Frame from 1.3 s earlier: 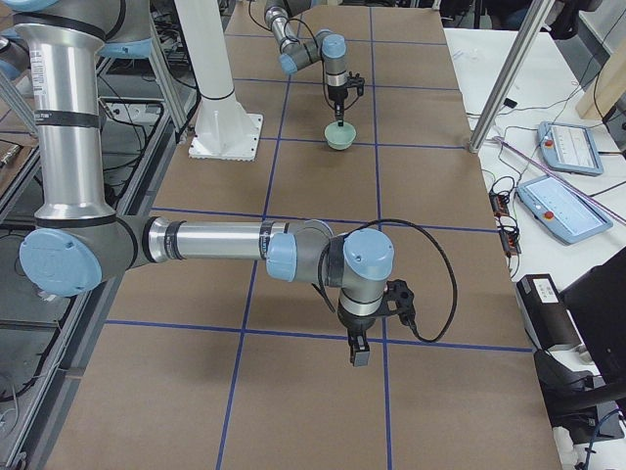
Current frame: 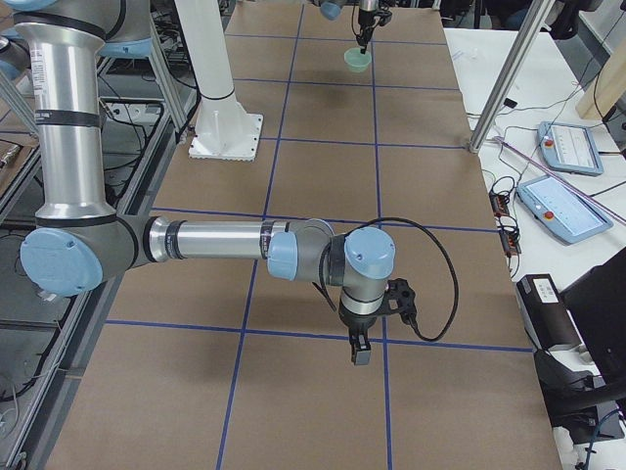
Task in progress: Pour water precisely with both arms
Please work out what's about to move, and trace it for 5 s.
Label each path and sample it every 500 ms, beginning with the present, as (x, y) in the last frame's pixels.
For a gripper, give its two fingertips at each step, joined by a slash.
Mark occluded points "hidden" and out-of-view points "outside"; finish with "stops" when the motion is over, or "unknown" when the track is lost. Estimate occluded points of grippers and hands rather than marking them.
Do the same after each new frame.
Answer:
pale green bowl: (357, 60) (355, 50) stops
robot's left gripper: (363, 51)/(363, 51) (363, 41)/(363, 41) (358, 39)/(358, 39) (360, 35)/(355, 38) (373, 12)/(365, 18) outside/(368, 4) outside outside outside stops

